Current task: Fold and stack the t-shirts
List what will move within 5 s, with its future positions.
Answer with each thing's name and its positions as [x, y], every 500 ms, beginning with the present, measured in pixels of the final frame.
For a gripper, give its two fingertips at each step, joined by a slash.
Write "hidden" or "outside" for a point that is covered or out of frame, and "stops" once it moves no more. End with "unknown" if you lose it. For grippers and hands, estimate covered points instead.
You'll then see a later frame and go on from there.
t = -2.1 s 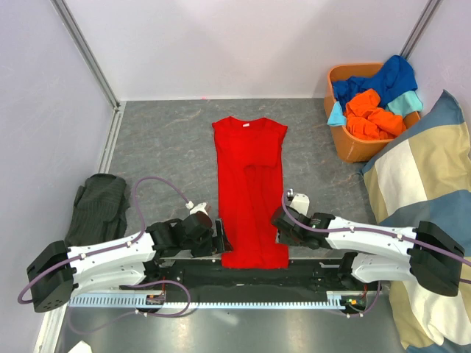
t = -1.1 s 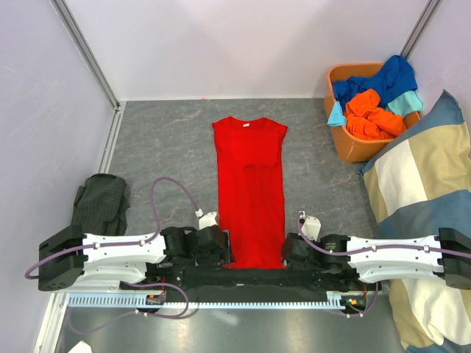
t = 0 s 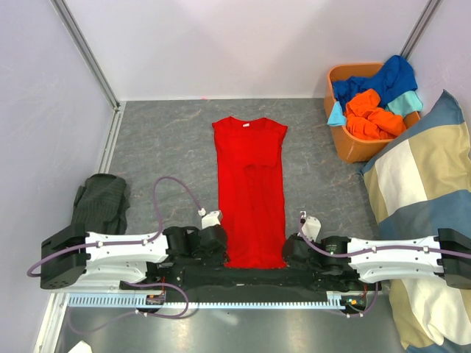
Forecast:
red t-shirt: [251, 191] [250, 178] [250, 168] [250, 164] [250, 163] [250, 163] [250, 163] [250, 163] [250, 163] [250, 163] [246, 174]
robot's left gripper: [229, 259]/[229, 259] [232, 225]/[232, 225] [232, 191]/[232, 191] [228, 176]/[228, 176] [226, 176]/[227, 176] [208, 165]/[230, 161] [214, 206]/[236, 206] [217, 211]/[240, 209] [212, 212]/[234, 209] [218, 205]/[232, 203] [227, 209]/[227, 209]
robot's right gripper: [284, 260]/[284, 260] [272, 224]/[272, 224] [280, 191]/[280, 191] [276, 173]/[276, 173] [278, 170]/[278, 170] [285, 158]/[298, 161] [281, 192]/[297, 195] [278, 202]/[292, 206] [277, 202]/[286, 204] [279, 204]/[281, 205] [280, 207]/[280, 207]

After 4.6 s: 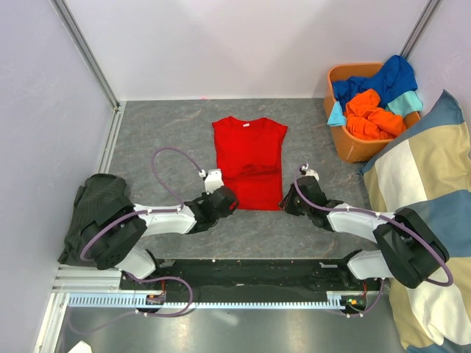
red t-shirt: [250, 163] [245, 177] [241, 181] [240, 170] [239, 161] stops
robot's left gripper: [225, 204]/[227, 204] [227, 218]/[227, 218] [225, 223]/[225, 223] [219, 185]/[219, 185] [218, 145]/[218, 145] [186, 146]/[208, 141] [176, 157]/[197, 149] [194, 180]/[216, 173] [197, 191]/[218, 186] [212, 208]/[234, 203] [226, 194]/[247, 188]
robot's right gripper: [280, 204]/[280, 204] [280, 211]/[280, 211] [280, 212]/[280, 212] [266, 173]/[266, 173] [264, 138]/[264, 138] [265, 129]/[281, 134] [271, 143]/[290, 149] [265, 160]/[284, 166] [264, 158]/[283, 163] [249, 122]/[267, 125] [245, 133]/[262, 135]

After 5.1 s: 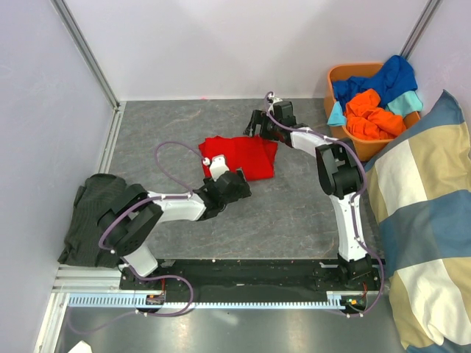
red t-shirt: [238, 159] [239, 165] [233, 178] [231, 181] [231, 181] [236, 174] [238, 165] [212, 149] [189, 134] [181, 129] [165, 127]
robot's left gripper: [227, 192]/[248, 186] [213, 182]/[232, 172] [204, 171]/[222, 160] [203, 174]/[222, 164] [204, 187]/[222, 178] [219, 183]/[224, 181] [225, 163]/[225, 163] [206, 136]/[206, 136] [172, 129]/[172, 129] [162, 127]/[162, 127] [150, 121]/[150, 121]
robot's right gripper: [245, 134]/[262, 136] [250, 153]/[266, 155] [239, 192]/[255, 192] [253, 201]/[275, 201] [260, 199]/[282, 198] [258, 199]/[281, 197] [262, 201]/[284, 200] [263, 204]/[285, 203] [261, 203]/[283, 202] [258, 201]/[279, 199] [255, 199]/[276, 198]

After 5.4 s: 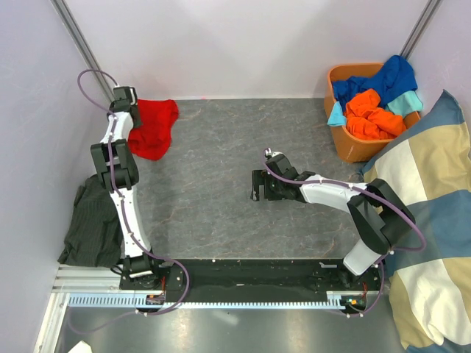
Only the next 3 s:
red t-shirt: [151, 128] [144, 127] [140, 128] [137, 130] stops
robot's left gripper: [134, 127]/[134, 127] [127, 125]/[127, 125] [109, 131]/[129, 126] [102, 139]/[124, 132] [129, 131]/[153, 123] [173, 166]/[196, 162] [172, 188]/[195, 182]
robot's right gripper: [252, 197]/[274, 196] [251, 196]/[272, 195] [251, 196]/[272, 195] [251, 199]/[272, 197] [256, 201]/[278, 198] [285, 183]/[311, 183] [295, 191]/[320, 191]

